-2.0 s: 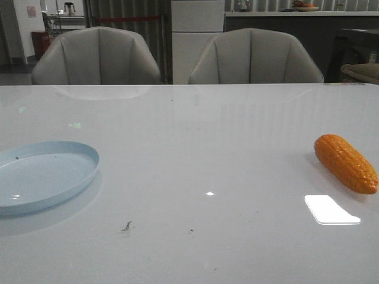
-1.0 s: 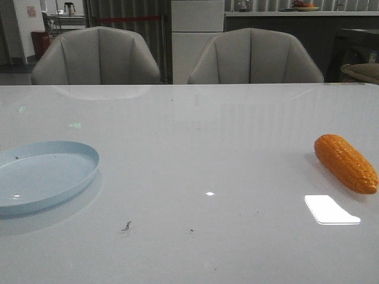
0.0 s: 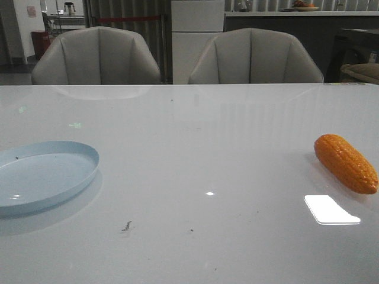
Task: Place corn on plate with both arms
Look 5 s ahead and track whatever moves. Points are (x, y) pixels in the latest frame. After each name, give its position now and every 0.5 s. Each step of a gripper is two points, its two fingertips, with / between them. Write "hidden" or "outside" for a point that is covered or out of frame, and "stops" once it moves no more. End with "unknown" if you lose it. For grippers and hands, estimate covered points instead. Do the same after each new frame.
light blue plate: (37, 176) (37, 176) (37, 176) (37, 176) (37, 176) (37, 176) (35, 176) (50, 148) (75, 108) (141, 110) (169, 130)
robot's left gripper: outside outside outside outside outside outside outside outside (10, 105)/(18, 103) (101, 102)/(109, 100) (124, 119)/(132, 117)

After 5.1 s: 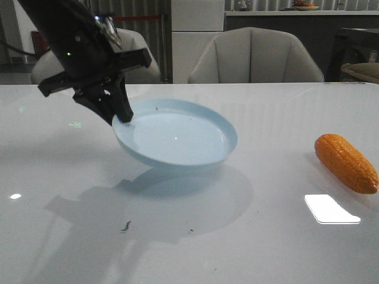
light blue plate: (175, 134) (175, 164) (175, 170) stops
orange corn cob: (346, 164) (346, 164) (346, 164) (346, 164) (346, 164) (347, 164) (323, 133) (251, 81) (183, 120) (185, 162) (184, 162)
robot's left gripper: (124, 136)/(131, 135) (121, 163)/(138, 159) (102, 122)/(130, 115) outside outside outside stops
robot's right gripper: outside outside outside outside (336, 86)/(372, 89) (333, 138)/(370, 140) (330, 127)/(359, 130) (229, 27)/(255, 31) (165, 100)/(191, 100) (166, 132)/(194, 131) (172, 52)/(201, 55)

